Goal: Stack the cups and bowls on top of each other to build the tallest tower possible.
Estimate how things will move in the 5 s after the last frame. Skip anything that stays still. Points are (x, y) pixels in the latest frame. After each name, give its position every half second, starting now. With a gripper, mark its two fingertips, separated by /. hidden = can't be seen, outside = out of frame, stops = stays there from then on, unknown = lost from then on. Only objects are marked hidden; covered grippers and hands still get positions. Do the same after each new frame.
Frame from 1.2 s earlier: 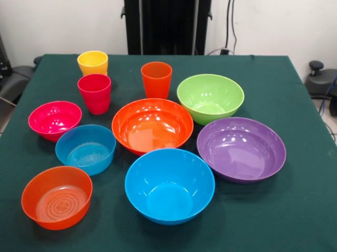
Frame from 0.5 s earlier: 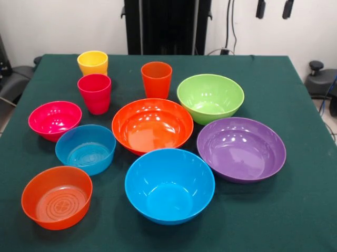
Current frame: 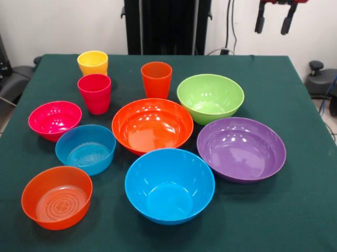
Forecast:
light green bowl: (211, 99) (211, 99) (211, 98) (212, 96) (212, 96) (209, 95) (205, 95) stops
gripper: (284, 33)/(265, 32) (270, 59)/(251, 56) (249, 93)/(232, 90) (246, 99)/(230, 96) (245, 100)/(229, 97) (244, 100)/(227, 97) (246, 98)/(229, 95) (257, 93)/(238, 90) (262, 88)/(242, 86) (243, 65)/(222, 64) (229, 47)/(208, 47)

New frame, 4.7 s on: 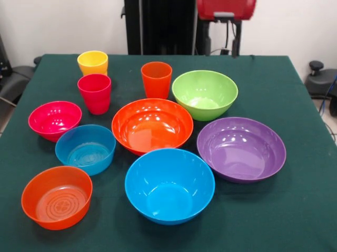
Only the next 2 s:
gripper: (234, 55)/(213, 54) (233, 47)/(212, 47) (225, 45)/(206, 46) (211, 42)/(193, 43) (200, 39)/(183, 41)

